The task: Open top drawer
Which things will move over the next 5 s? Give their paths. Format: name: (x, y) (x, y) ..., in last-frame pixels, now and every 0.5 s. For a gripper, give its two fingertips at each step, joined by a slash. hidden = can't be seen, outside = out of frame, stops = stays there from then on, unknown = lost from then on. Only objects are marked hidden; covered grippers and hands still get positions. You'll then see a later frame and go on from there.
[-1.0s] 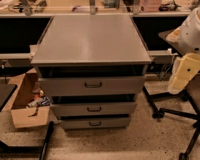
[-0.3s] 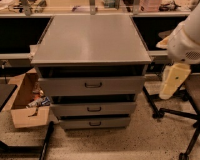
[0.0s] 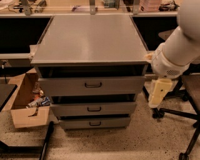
grey top drawer: (92, 82) (92, 82) (92, 82) (92, 82) (92, 82) (92, 82) (92, 82) (92, 82) (92, 83) (92, 86) (92, 88)
robot gripper: (145, 57)/(152, 107) (137, 64)/(147, 110) (133, 68)/(144, 111) (131, 71)/(142, 110) (128, 73)/(140, 109) (127, 72)/(138, 105) (125, 72)/(135, 102) (124, 74)/(130, 97) (124, 77)/(126, 90) (125, 84)/(128, 94) (126, 87)/(128, 96)

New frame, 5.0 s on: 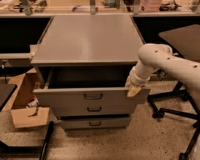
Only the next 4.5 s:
grey top drawer: (92, 88) (92, 88) (92, 88) (92, 88) (92, 88) (92, 89) (92, 92) (92, 94) (92, 98) (92, 98)
robot gripper: (126, 87)/(128, 96) (125, 86)/(129, 97) (124, 82)/(130, 100) (124, 75)/(134, 105) (123, 81)/(135, 112) (122, 87)/(134, 116) (123, 93)/(129, 113) (124, 98)/(127, 108) (126, 104)/(128, 113) (126, 104)/(128, 113)

